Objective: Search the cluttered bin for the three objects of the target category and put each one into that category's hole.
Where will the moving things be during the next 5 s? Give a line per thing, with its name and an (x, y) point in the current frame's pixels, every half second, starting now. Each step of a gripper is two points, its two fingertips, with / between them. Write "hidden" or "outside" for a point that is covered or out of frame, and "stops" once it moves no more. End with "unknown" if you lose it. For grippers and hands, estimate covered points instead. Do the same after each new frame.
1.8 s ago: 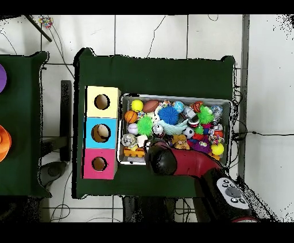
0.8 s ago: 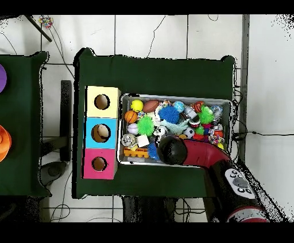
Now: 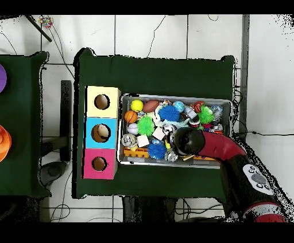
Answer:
black and white ball: (168, 129) (168, 128) (167, 124) (167, 121) (168, 118) hidden (162, 137) stops
gripper: (172, 137)/(180, 137) (170, 136)/(179, 136) (169, 134)/(178, 135) (170, 131)/(178, 131) (171, 129)/(180, 130) (166, 124)/(175, 124) (151, 116)/(160, 115) (140, 108)/(149, 107) (147, 108)/(156, 107) (163, 103)/(172, 103) (187, 105)/(196, 105)

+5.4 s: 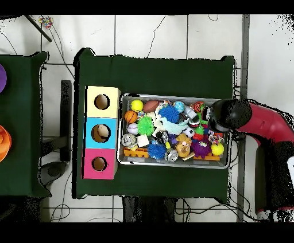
multicoloured crinkle ball: (215, 138) (215, 138) (215, 138) (215, 138) (215, 138) (213, 137) (211, 136) (209, 134) (206, 132) (203, 128) (193, 119)
gripper: (206, 114)/(216, 115) (216, 124)/(225, 125) (212, 128)/(221, 129) (210, 132)/(219, 132) (215, 139)/(223, 138) (213, 144)/(222, 144) (209, 139)/(217, 139) (204, 138)/(212, 138) (202, 135)/(204, 135) (202, 132)/(203, 131) (197, 123)/(199, 122)

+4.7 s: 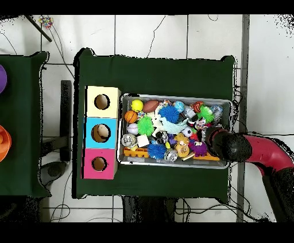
multicoloured crinkle ball: (201, 125) (188, 114) (154, 106) hidden hidden hidden hidden hidden hidden hidden hidden
gripper: (202, 129)/(203, 129) (189, 118)/(191, 117) (160, 112)/(162, 111) (132, 112)/(134, 112) (116, 113)/(117, 113) (124, 107)/(126, 106) (129, 104)/(131, 104) (121, 110)/(123, 110) (117, 111)/(119, 111) (111, 111)/(113, 111) (104, 112)/(106, 111)

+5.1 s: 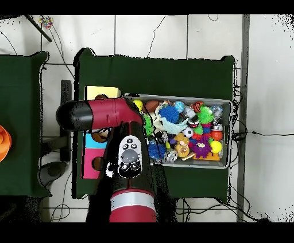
multicoloured crinkle ball: hidden hidden (103, 103) (102, 102) (101, 101) (98, 96) (98, 92) stops
gripper: (104, 111)/(106, 111) (104, 111)/(105, 111) (103, 110)/(105, 110) (103, 109)/(105, 109) (103, 109)/(105, 109) (103, 104)/(104, 104) (103, 96)/(104, 96) (103, 96)/(105, 96) (103, 96)/(105, 96) (104, 96)/(105, 96) (102, 99)/(108, 99)

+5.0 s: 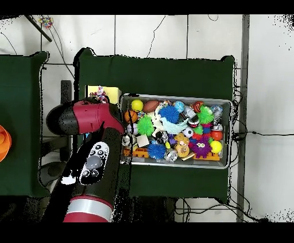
multicoloured crinkle ball: (99, 94) (100, 95) (100, 95) (100, 89) (102, 84) (102, 94) (102, 98) stops
gripper: (102, 99)/(108, 99) (103, 101)/(110, 100) (106, 100)/(109, 100) (108, 97)/(109, 97) (111, 92)/(111, 92) (110, 100)/(110, 100) (111, 105)/(111, 105) (110, 105)/(112, 106) (106, 104)/(115, 105) (102, 106)/(112, 107) (97, 107)/(107, 108)

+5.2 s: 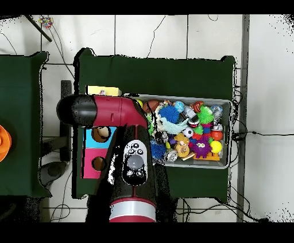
gripper: (97, 106)/(106, 107) (100, 106)/(100, 106) (100, 106)/(100, 106) (102, 100)/(102, 100) (107, 101)/(107, 101) (110, 102)/(110, 102) (110, 102)/(110, 102) (110, 102)/(110, 102) (110, 102)/(110, 102) (109, 102)/(109, 102) (108, 104)/(108, 104)

